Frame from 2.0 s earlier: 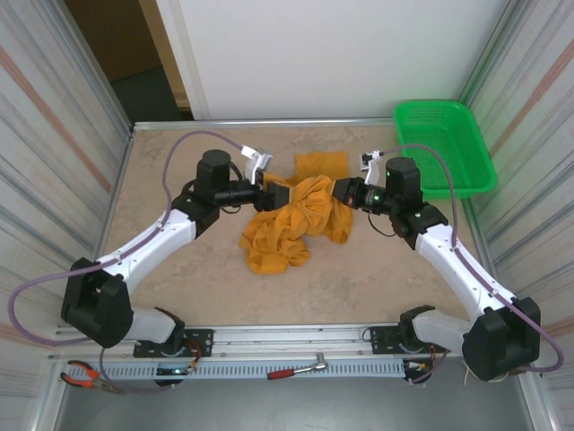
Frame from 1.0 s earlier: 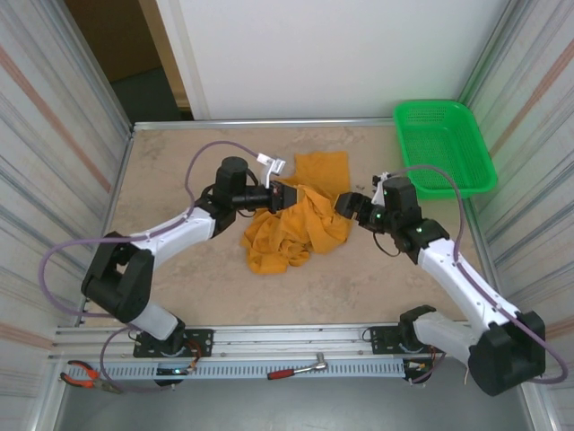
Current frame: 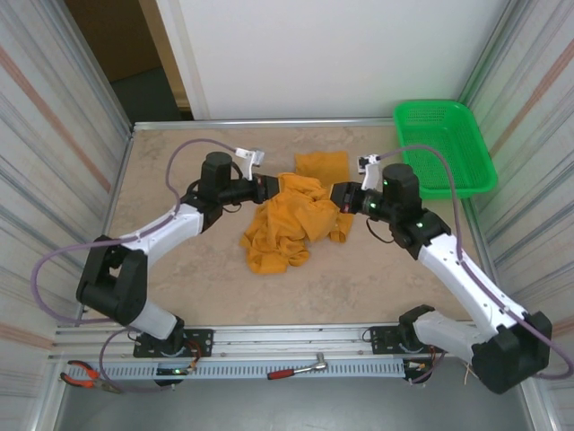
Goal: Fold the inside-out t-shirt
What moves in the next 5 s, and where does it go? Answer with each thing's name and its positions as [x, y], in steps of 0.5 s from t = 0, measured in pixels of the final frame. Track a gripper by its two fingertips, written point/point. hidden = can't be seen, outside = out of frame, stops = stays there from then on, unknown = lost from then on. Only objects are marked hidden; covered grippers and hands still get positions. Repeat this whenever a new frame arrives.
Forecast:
robot's left gripper: [281, 183]/[283, 183] [268, 181]/[282, 184] [298, 201]/[315, 207] [296, 202]/[296, 202] [295, 191]/[295, 192] [294, 194]/[294, 194] [282, 196]/[288, 199] [287, 181]/[298, 192] [304, 191]/[318, 202] [321, 197]/[321, 198] [313, 188]/[313, 188]
robot's right gripper: [329, 188]/[329, 188] [326, 190]/[326, 190] [325, 190]/[325, 190] [332, 198]/[332, 199] [331, 195]/[346, 199] [314, 199]/[322, 199] [345, 162]/[345, 162] [337, 176]/[337, 176] [336, 180]/[336, 180] [356, 182]/[356, 182] [349, 187]/[349, 187]

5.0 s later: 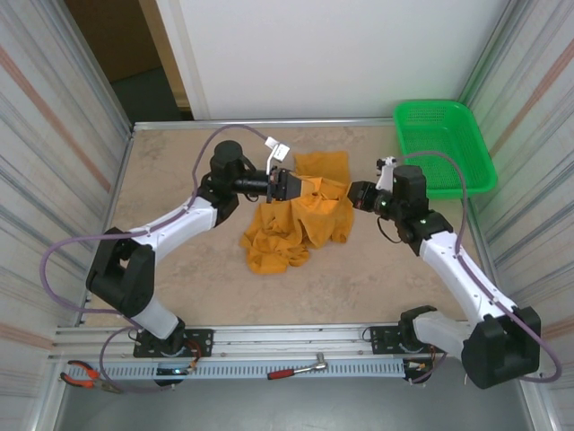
robot's left gripper: [313, 188]/[313, 189] [296, 175]/[305, 182] [310, 190]/[325, 203] [320, 188]/[328, 195] [307, 180]/[307, 180] [305, 181]/[305, 181] [293, 177]/[294, 176] [296, 173]/[296, 173] [312, 182]/[312, 182] [302, 165]/[302, 165] [304, 166]/[304, 166]
robot's right gripper: [349, 188]/[349, 188] [357, 182]/[357, 182] [348, 187]/[349, 187] [345, 189]/[346, 189] [341, 186]/[357, 192] [323, 194]/[344, 200] [329, 183]/[329, 183] [328, 177]/[328, 177] [324, 181]/[325, 181] [334, 176]/[345, 180] [312, 166]/[329, 165]

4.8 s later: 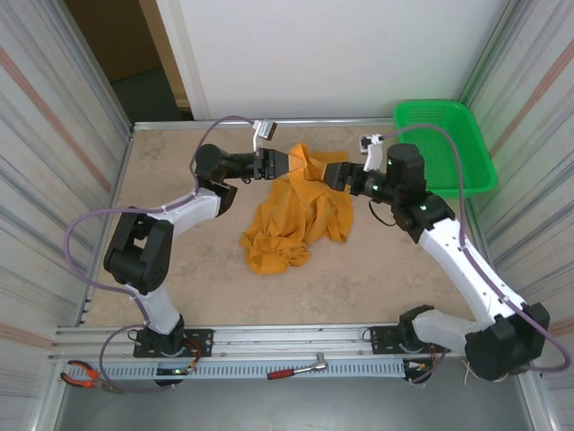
robot's left gripper: [303, 165]/[303, 165] [305, 166]/[305, 166] [286, 155]/[286, 153] [285, 177]/[297, 182] [278, 196]/[296, 198] [283, 193]/[302, 194] [289, 174]/[289, 174] [268, 169]/[268, 169] [271, 148]/[271, 149] stops
robot's right gripper: [323, 169]/[338, 169] [318, 166]/[321, 166] [340, 147]/[340, 147] [332, 160]/[332, 160] [330, 162]/[331, 162] [328, 163]/[328, 163] [338, 170]/[338, 170] [359, 162]/[360, 162] [313, 171]/[328, 171] [288, 194]/[305, 188] [297, 185]/[297, 185]

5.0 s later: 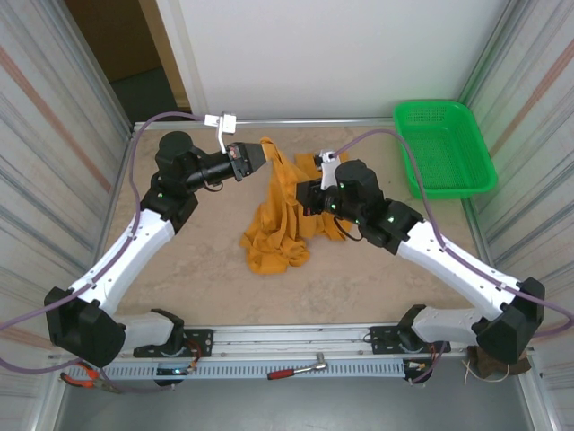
orange t-shirt: [295, 208] [297, 208] [299, 209] [299, 209] [300, 210] [300, 212] [298, 209] [308, 205] [318, 206] [326, 206] [327, 206]
robot's left gripper: [273, 149]/[274, 149] [275, 151]/[276, 151] [266, 165]/[274, 167] [292, 172]/[295, 176] [311, 181]/[314, 189] [315, 183]/[315, 183] [314, 165]/[314, 165] [284, 138]/[284, 138] [261, 171]/[267, 169] [261, 244]/[278, 241] [273, 245]/[293, 243]
robot's right gripper: [296, 185]/[297, 185] [315, 166]/[315, 166] [312, 161]/[312, 161] [311, 163]/[311, 163] [309, 165]/[309, 165] [320, 164]/[333, 163] [301, 193]/[319, 184] [351, 165]/[351, 165] [355, 164]/[355, 164] stops

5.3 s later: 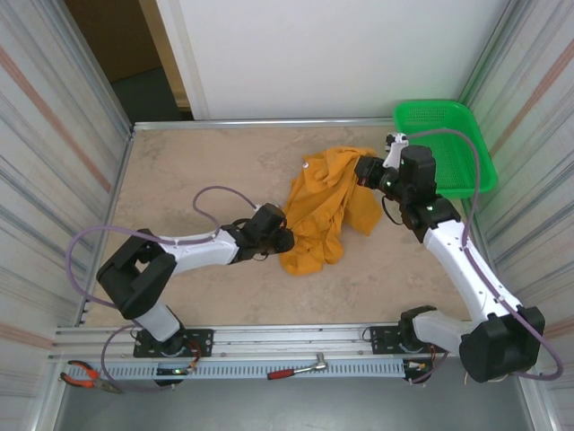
orange t-shirt: [327, 206] [363, 144] [361, 158] [335, 161] [352, 160] [342, 162] [336, 159] [360, 154] [358, 156] [330, 163] [322, 164]
robot's left gripper: [284, 241]/[291, 240] [207, 154]/[219, 148] [237, 172]/[258, 170] [260, 212]/[286, 215] [257, 205]/[282, 205] [294, 225]/[320, 231] [292, 222]/[320, 224] [258, 203]/[265, 202] [251, 205]/[272, 204] [327, 192]/[352, 203] [330, 179]/[340, 181]
robot's right gripper: [358, 160]/[358, 160] [423, 73]/[423, 73] [360, 82]/[360, 82] [358, 81]/[359, 81] [357, 82]/[357, 82] [354, 85]/[354, 85] [350, 85]/[351, 85] [398, 70]/[398, 70] [375, 74]/[375, 74] [348, 87]/[348, 87] [340, 91]/[340, 91]

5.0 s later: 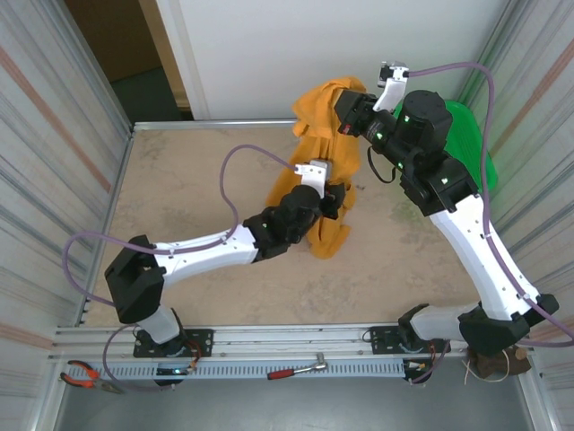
orange t-shirt: [322, 164] [310, 174] [302, 158] [312, 158] [326, 162] [335, 158] [327, 164] [326, 155] [321, 140] [310, 129] [290, 125]
robot's left gripper: [330, 179]/[340, 182] [297, 128]/[298, 128] [297, 104]/[298, 104] [297, 107]/[297, 106] [264, 102]/[275, 96] [294, 183]/[307, 180] [308, 183]/[322, 180] [308, 167]/[308, 167] [222, 111]/[222, 111] [177, 70]/[177, 70] [184, 52]/[184, 52]
robot's right gripper: [340, 91]/[340, 91] [364, 64]/[389, 78] [316, 154]/[340, 152] [322, 126]/[329, 125] [343, 108]/[343, 108] [343, 105]/[343, 105] [334, 122]/[334, 122] [344, 120]/[344, 120] [403, 107]/[403, 108] [417, 95]/[417, 95] [362, 98]/[362, 98]

